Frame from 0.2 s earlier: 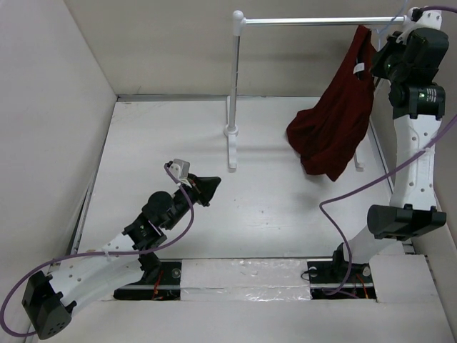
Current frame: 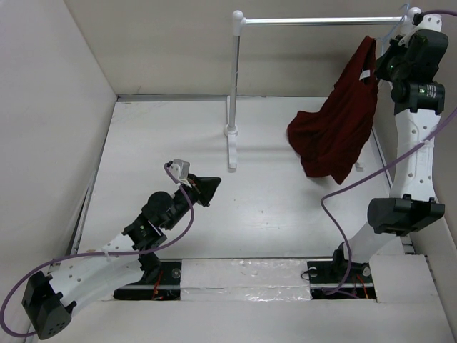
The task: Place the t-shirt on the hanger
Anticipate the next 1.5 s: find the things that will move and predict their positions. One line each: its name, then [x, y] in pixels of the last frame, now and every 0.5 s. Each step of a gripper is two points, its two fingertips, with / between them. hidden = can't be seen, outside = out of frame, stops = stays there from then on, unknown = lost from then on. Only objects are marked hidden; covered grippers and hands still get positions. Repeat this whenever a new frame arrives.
light blue hanger: [378, 56] [374, 60] [372, 63] [373, 66]
robot's right gripper: [379, 59]/[379, 59] [370, 70]/[370, 70] [366, 64]/[391, 75] [326, 131]/[346, 117]

